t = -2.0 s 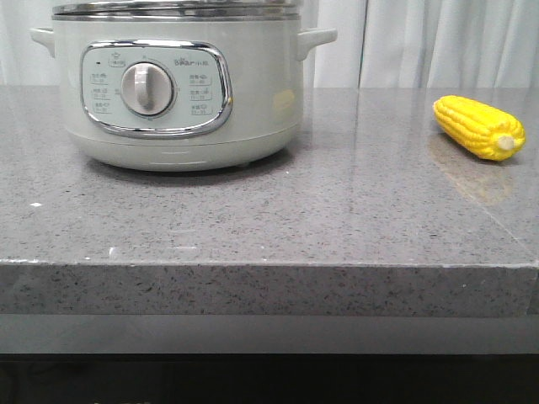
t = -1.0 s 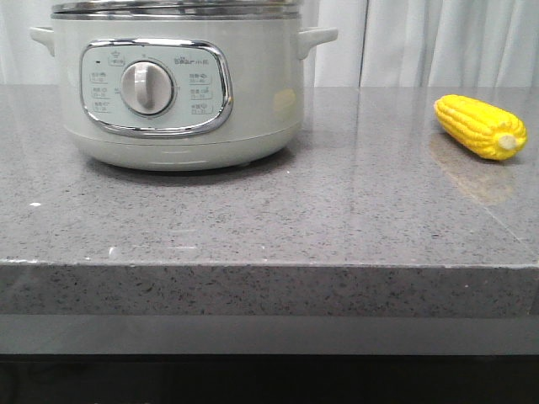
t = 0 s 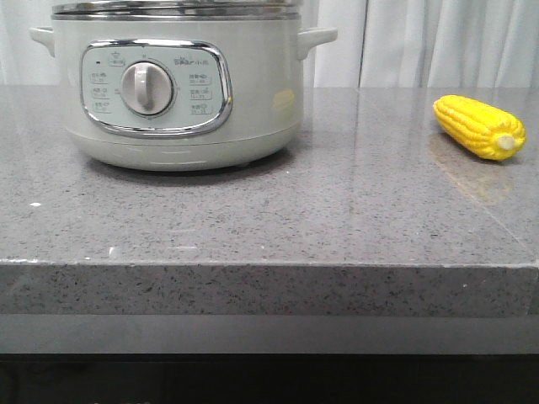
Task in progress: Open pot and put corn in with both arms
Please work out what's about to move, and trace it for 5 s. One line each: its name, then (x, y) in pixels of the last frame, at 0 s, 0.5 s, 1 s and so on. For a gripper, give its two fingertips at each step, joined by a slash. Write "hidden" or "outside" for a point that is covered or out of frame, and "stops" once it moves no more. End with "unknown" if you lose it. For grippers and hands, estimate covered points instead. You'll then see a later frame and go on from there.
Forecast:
yellow corn cob: (480, 127) (480, 127) (480, 127) (480, 127) (480, 127) (480, 127) (480, 127) (480, 127) (480, 127) (483, 127) (464, 59)
robot's right gripper: outside outside outside outside outside outside outside outside (480, 44)/(537, 48) (444, 111)/(495, 112) (452, 131)/(486, 130)

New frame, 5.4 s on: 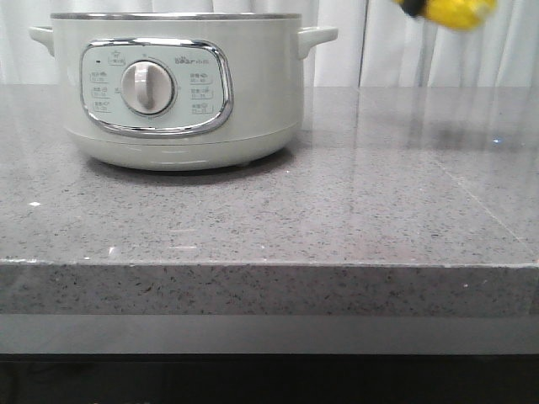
yellow corn cob: (448, 6) (226, 0) hidden hidden hidden hidden hidden hidden hidden hidden hidden
robot's right gripper: (412, 9)/(445, 10) outside (189, 3)/(230, 11) outside outside outside stops

